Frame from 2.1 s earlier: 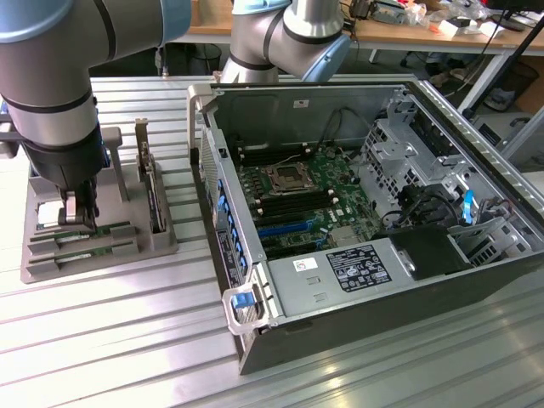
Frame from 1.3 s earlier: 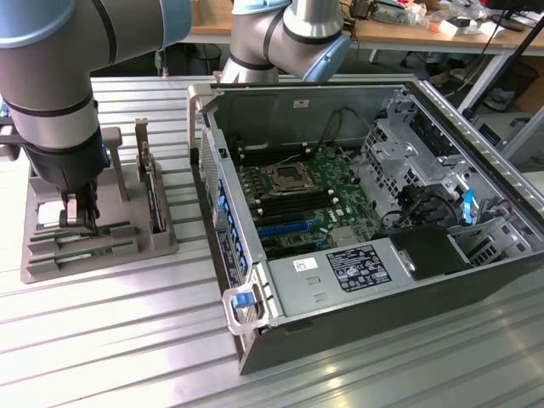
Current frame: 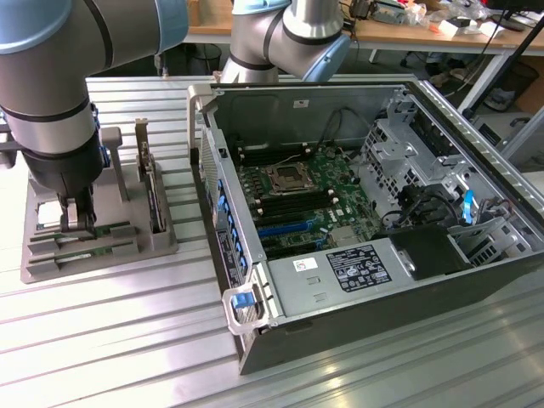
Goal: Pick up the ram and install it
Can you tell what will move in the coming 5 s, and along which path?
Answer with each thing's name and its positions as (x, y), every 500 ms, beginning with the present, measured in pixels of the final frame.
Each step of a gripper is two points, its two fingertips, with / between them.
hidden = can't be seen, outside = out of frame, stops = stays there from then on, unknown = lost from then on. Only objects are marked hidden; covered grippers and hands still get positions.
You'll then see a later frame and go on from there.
gripper: (87, 220)/(87, 235) (87, 226)/(88, 241) (86, 233)/(88, 249) (87, 237)/(89, 253) (88, 241)/(90, 256) (88, 242)/(90, 254) (89, 248)/(89, 249) (88, 247)/(89, 248) (88, 245)/(88, 246) (87, 243)/(87, 244) (85, 239)/(85, 240)

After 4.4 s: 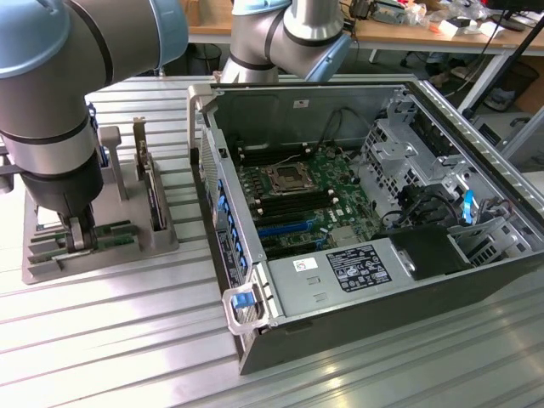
green RAM stick: (81, 250) (79, 247) (78, 244) (77, 240) (75, 238) (73, 235) (72, 233) (71, 230) (69, 227) (66, 223) (64, 219)
gripper: (87, 243)/(87, 245) (85, 239)/(85, 241) (84, 237)/(84, 238) (83, 234)/(83, 235) (81, 231)/(81, 232) (80, 228)/(80, 229) (79, 226)/(79, 227) (78, 223)/(78, 224) (76, 219)/(76, 221) (74, 215)/(74, 216) (72, 211)/(72, 212)

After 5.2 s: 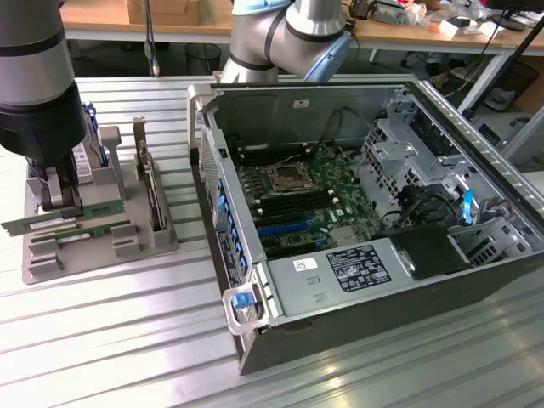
green RAM stick: (63, 218) (61, 214) (60, 212) (59, 209) (57, 205) (55, 202) (53, 198) (51, 194) (49, 191) (47, 187) (46, 183)
gripper: (72, 209)/(72, 211) (70, 206)/(70, 207) (69, 203)/(69, 204) (68, 200)/(68, 202) (66, 196)/(66, 197) (64, 192)/(64, 194) (62, 188)/(62, 190) (61, 185)/(61, 186) (59, 180)/(59, 182) (57, 176)/(57, 178) (55, 173)/(56, 174)

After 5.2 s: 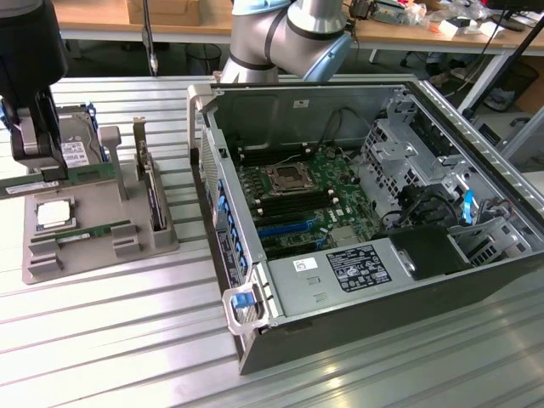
green RAM stick: (45, 182) (44, 179) (42, 176) (41, 173) (40, 170) (38, 166) (37, 163) (34, 159) (33, 155) (31, 151) (29, 148)
gripper: (55, 171)/(55, 173) (54, 168)/(54, 170) (52, 165)/(52, 167) (51, 162)/(51, 163) (50, 159)/(50, 161) (48, 156)/(48, 158) (47, 153)/(47, 154) (45, 149)/(45, 150) (44, 146)/(44, 147) (42, 141)/(42, 143) (40, 138)/(40, 139)

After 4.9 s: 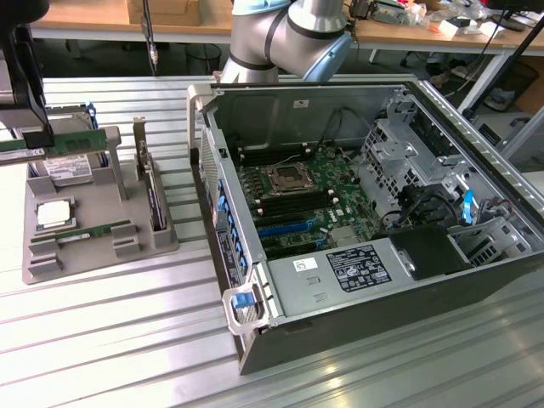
green RAM stick: (30, 149) (28, 145) (27, 142) (26, 140) (34, 140) (45, 139) (56, 138) (65, 138) (71, 138) (78, 137) (87, 137)
gripper: (40, 138)/(40, 140) (39, 135)/(39, 136) (37, 130)/(37, 131) (37, 130)/(37, 131) (48, 129)/(48, 130) (59, 128)/(59, 130) (67, 128)/(67, 129) (74, 128)/(74, 129) (81, 127)/(81, 129) (90, 127)/(90, 128) (100, 126)/(100, 127)

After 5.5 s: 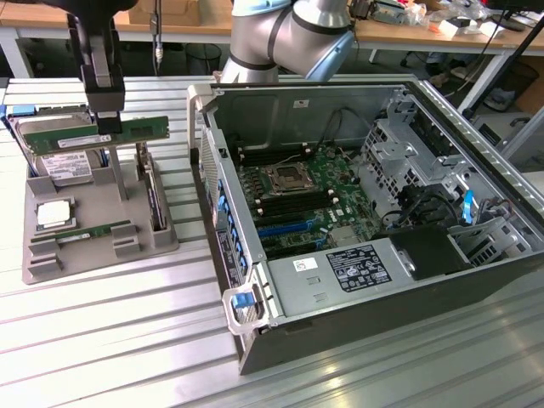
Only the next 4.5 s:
green RAM stick: (98, 136) (109, 135) (121, 135) (132, 134) (144, 133) (155, 132) (163, 132) (175, 131) (188, 130) (196, 129)
gripper: (109, 125)/(109, 127) (121, 125)/(121, 126) (131, 124)/(132, 126) (142, 124)/(142, 125) (151, 123)/(152, 124) (166, 122)/(166, 123) (173, 122)/(174, 123) (184, 121)/(184, 122) (194, 120)/(194, 122) (208, 120)/(208, 121)

